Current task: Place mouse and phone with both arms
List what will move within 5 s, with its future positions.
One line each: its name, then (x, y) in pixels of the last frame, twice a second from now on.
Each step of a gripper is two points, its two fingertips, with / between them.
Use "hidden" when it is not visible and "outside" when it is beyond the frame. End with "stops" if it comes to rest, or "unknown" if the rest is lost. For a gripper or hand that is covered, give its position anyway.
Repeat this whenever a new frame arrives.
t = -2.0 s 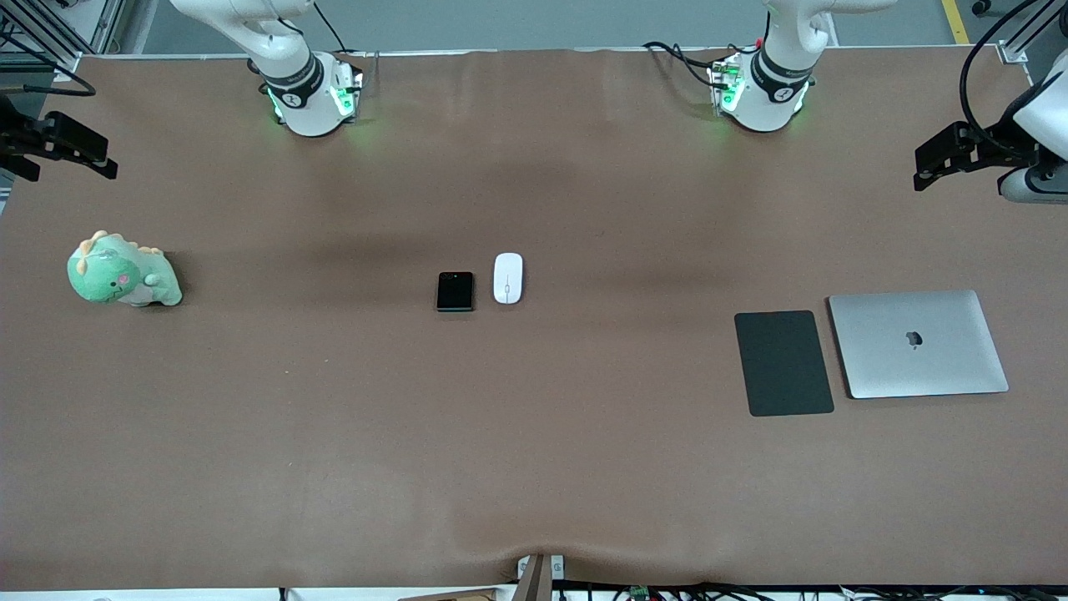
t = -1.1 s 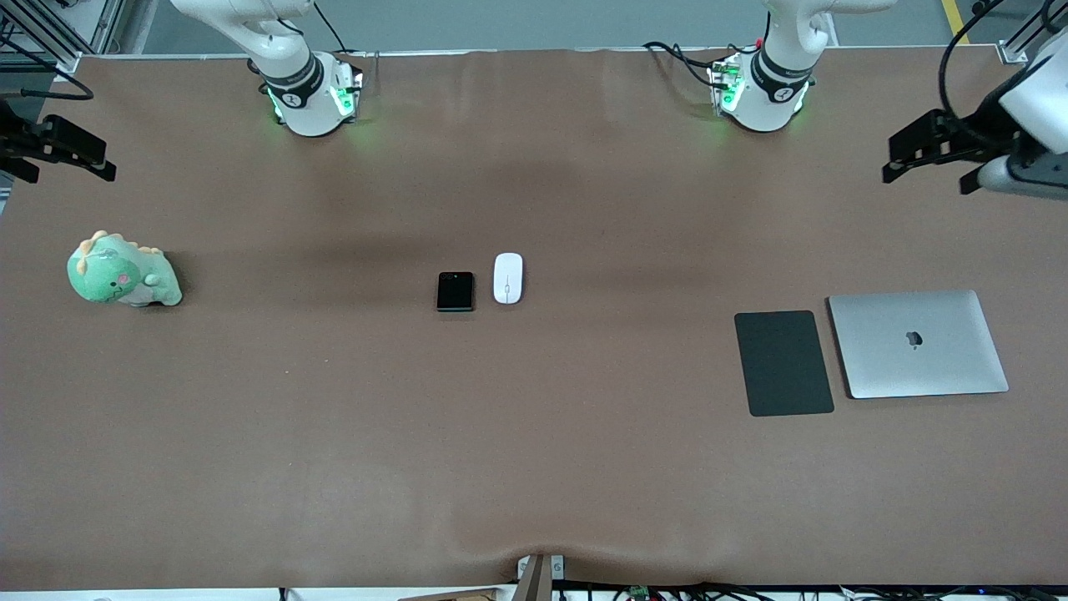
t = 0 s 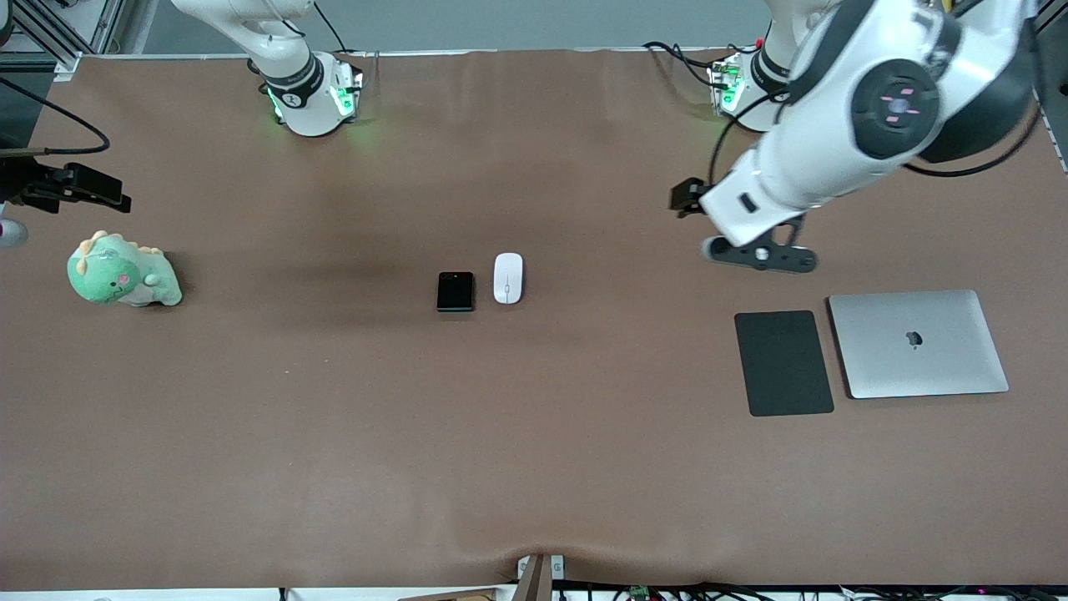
white computer mouse: (507, 277) (507, 277) (507, 277) (507, 277) (507, 277) (510, 282) (516, 293) (522, 303) (606, 342) (699, 385) (787, 400)
robot's left gripper: (685, 211)/(744, 220) (586, 250)/(641, 254) (528, 255)/(578, 256) (485, 257)/(529, 258) (487, 278)/(529, 279) (487, 276)/(529, 278) (494, 276)/(520, 278) (503, 297)/(531, 297) (565, 346)/(595, 341) (667, 400)/(698, 395) (778, 406)/(811, 401)
robot's right gripper: (61, 206)/(127, 205) (83, 225)/(145, 225) (106, 258)/(165, 257) (139, 283)/(193, 282) (169, 290)/(219, 289) (220, 290)/(270, 291) (239, 289)/(287, 290) (260, 290)/(309, 292) (305, 295)/(353, 298) (393, 300)/(437, 304) (419, 300)/(462, 301)

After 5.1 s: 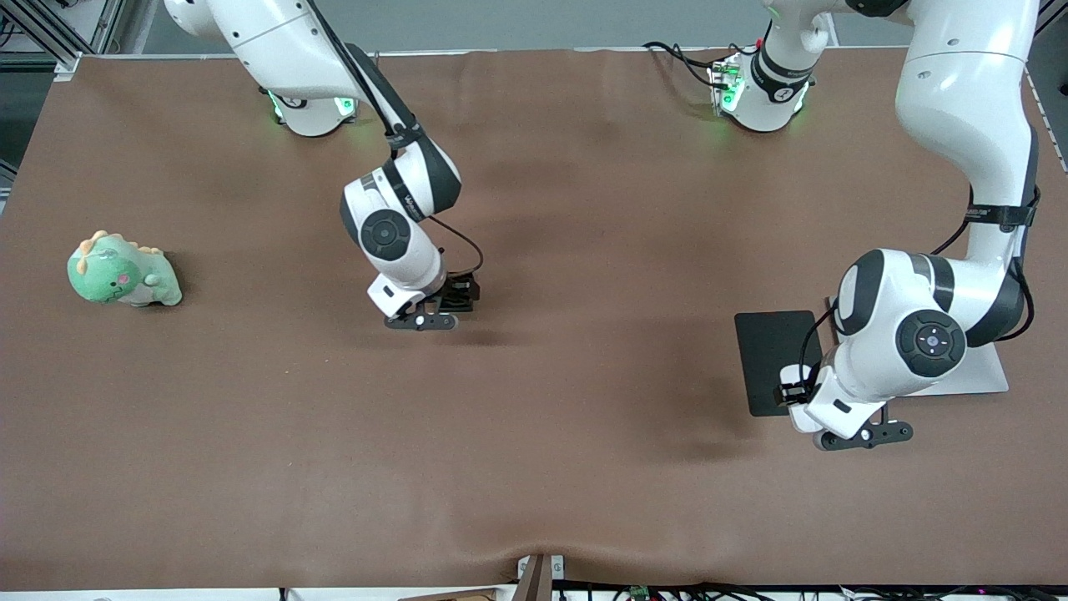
white computer mouse: (799, 397) (788, 368) (781, 371) stops
small black phone: (456, 290) (456, 290) (456, 290) (407, 310) (338, 318) (281, 317) (253, 309) (257, 296) stops
robot's left gripper: (784, 402)/(817, 397) (776, 371)/(806, 367) (768, 373)/(797, 369) (768, 376)/(796, 372) (763, 376)/(795, 372) (759, 379)/(803, 373) (789, 363)/(840, 359) (798, 312)/(856, 311) (829, 276)/(896, 273) (843, 264)/(913, 260) (888, 212)/(961, 209)
robot's right gripper: (424, 299)/(467, 299) (435, 297)/(476, 297) (442, 294)/(476, 294) (391, 312)/(427, 314) (323, 319)/(359, 327) (263, 319)/(297, 326) (229, 314)/(262, 319) (238, 298)/(269, 302) (244, 291)/(275, 295) (219, 309)/(259, 314) (147, 341)/(193, 344)

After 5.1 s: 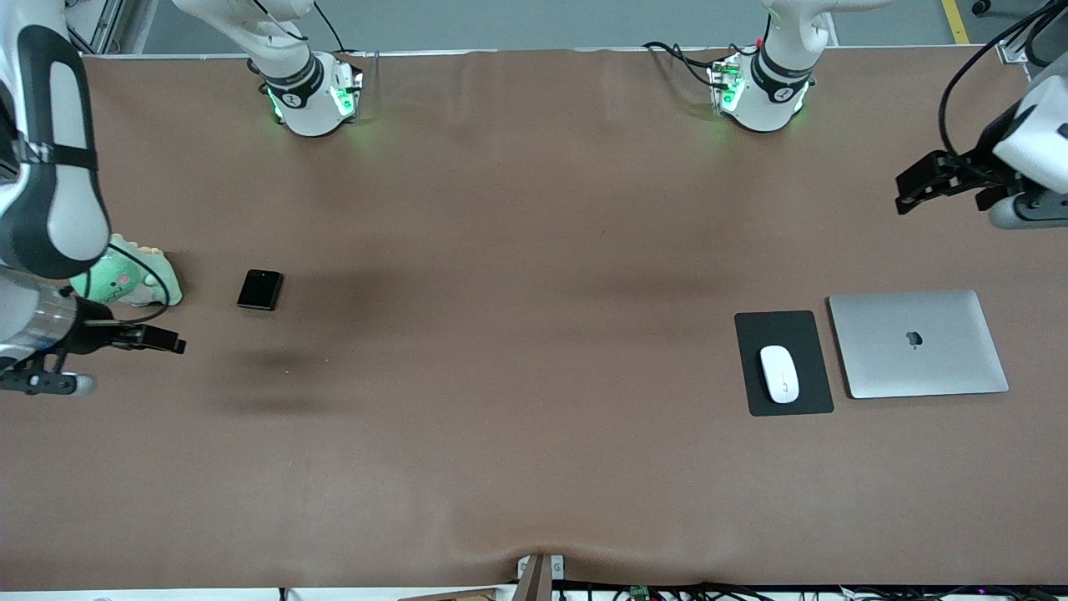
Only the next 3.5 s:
robot's left gripper: (899, 209)/(973, 205) (922, 205)/(996, 201) (915, 193)/(990, 197) stops
robot's right gripper: (135, 344)/(182, 347) (40, 353)/(96, 358) (17, 271)/(75, 273) (6, 188)/(65, 188) (9, 165)/(78, 163) (16, 172)/(88, 167) (8, 174)/(82, 169) (4, 178)/(79, 168)

